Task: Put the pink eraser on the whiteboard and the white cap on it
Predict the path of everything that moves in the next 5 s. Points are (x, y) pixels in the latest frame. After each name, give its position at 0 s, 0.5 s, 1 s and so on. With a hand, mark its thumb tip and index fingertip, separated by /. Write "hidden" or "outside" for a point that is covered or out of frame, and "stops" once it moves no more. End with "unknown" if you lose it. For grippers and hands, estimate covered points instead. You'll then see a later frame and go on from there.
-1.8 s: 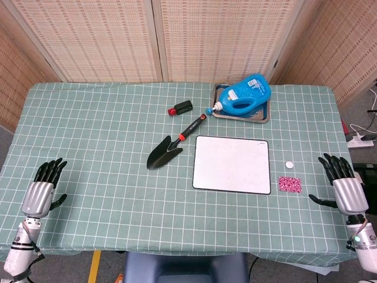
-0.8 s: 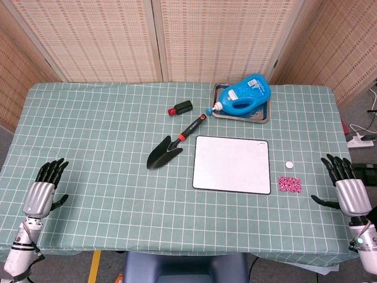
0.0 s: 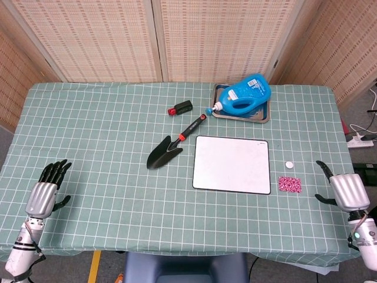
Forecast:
pink patterned eraser: (290, 185) (290, 185) (290, 185) (290, 185) (290, 185) (290, 185) (289, 184) (279, 178) (251, 165) (235, 161) (234, 163)
right robot hand: (315, 195)/(317, 162) (309, 196)/(312, 171) (300, 195)/(301, 175) (294, 194)/(295, 175) (290, 193)/(292, 175) (290, 193)/(291, 176) (289, 193)/(291, 177) (279, 185)/(281, 171) (252, 173)/(253, 158) (237, 169)/(235, 149) (255, 166)/(254, 141)

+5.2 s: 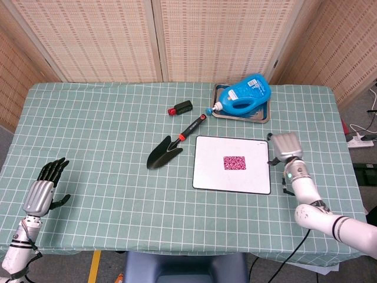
white round cap: hidden (289, 165) (289, 165) (289, 165) (289, 165) (289, 165) (289, 165) (282, 161) (248, 159) (239, 161) (239, 163)
right robot hand: (268, 163)/(269, 139) (296, 166)/(301, 152) (287, 169)/(292, 157) (288, 169)/(292, 159) (287, 169)/(291, 160) (286, 169)/(290, 160) (286, 169)/(290, 161) (279, 166)/(283, 157) (246, 165)/(248, 155) (238, 166)/(239, 156) (239, 169)/(237, 151)

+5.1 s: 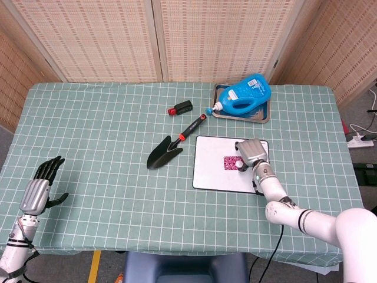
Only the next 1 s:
right robot hand: (239, 169)/(237, 149) (279, 166)/(283, 141) (333, 187)/(357, 152)

